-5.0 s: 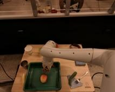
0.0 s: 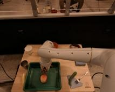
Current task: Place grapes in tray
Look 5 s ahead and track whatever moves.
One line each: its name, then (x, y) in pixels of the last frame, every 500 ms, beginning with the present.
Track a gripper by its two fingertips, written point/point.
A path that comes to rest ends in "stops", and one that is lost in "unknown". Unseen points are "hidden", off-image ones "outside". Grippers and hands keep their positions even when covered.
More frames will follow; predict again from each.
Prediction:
bunch of dark grapes: (45, 70) (45, 70) (45, 70) (45, 70) (44, 70) (45, 71) (44, 72) (44, 73) stops
orange-red peach: (44, 78) (44, 78) (44, 78) (44, 78) (44, 78) (44, 78) (43, 81) (43, 84) stops
robot's right gripper: (45, 72)/(43, 71) (45, 72)/(43, 71) (45, 72)/(43, 71) (45, 72)/(43, 72) (46, 72)/(41, 72) (50, 73)/(37, 71) stops

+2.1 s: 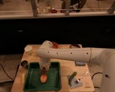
bunch of dark grapes: (44, 70) (45, 71) (44, 72) (44, 73) stops
orange-red peach: (44, 78) (44, 78) (42, 82) (43, 84) stops
robot's right gripper: (47, 72)/(40, 71) (50, 73)/(37, 71) stops

